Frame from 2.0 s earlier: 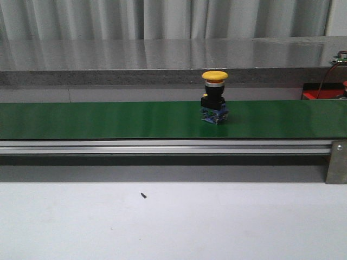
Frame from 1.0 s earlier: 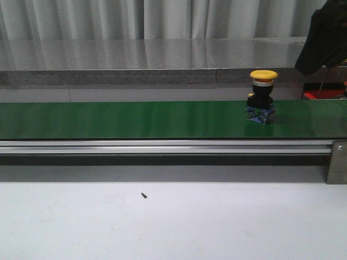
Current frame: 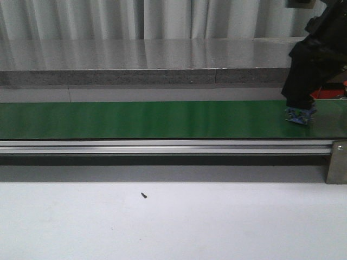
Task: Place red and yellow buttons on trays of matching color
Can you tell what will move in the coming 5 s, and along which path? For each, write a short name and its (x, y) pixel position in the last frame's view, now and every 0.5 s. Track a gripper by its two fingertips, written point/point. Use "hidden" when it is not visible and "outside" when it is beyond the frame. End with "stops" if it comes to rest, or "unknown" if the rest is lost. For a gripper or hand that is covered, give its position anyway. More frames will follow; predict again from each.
robot's right gripper: (292, 97)/(305, 94) outside outside outside outside outside outside outside outside stops

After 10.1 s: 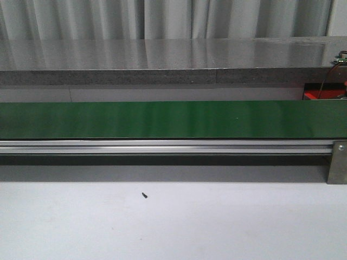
red push button with yellow tab: hidden hidden hidden hidden (1, 109) (6, 99) (25, 99) (47, 98) (70, 98) (93, 97) (117, 97)

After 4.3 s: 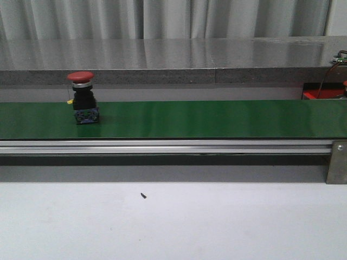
red push button with yellow tab: (83, 97) (107, 97) (131, 97) (155, 97) (177, 97) (200, 97) (223, 97) (247, 96) (271, 96) (295, 96) (317, 96)
red push button: hidden hidden hidden hidden hidden hidden hidden hidden (2, 107) (14, 100) (36, 100)

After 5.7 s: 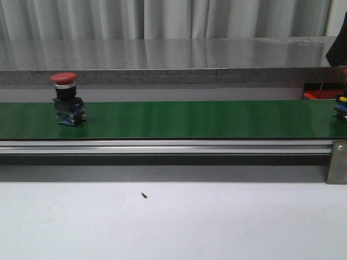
red push button: (68, 100) (92, 99) (114, 99) (137, 99) (160, 99) (184, 99) (208, 98) (232, 98) (256, 98) hidden hidden
robot's right gripper: (340, 64)/outside (343, 100)/outside outside outside outside outside outside outside (322, 69)/(346, 65) (276, 91)/(296, 84) (279, 80)/(292, 77)

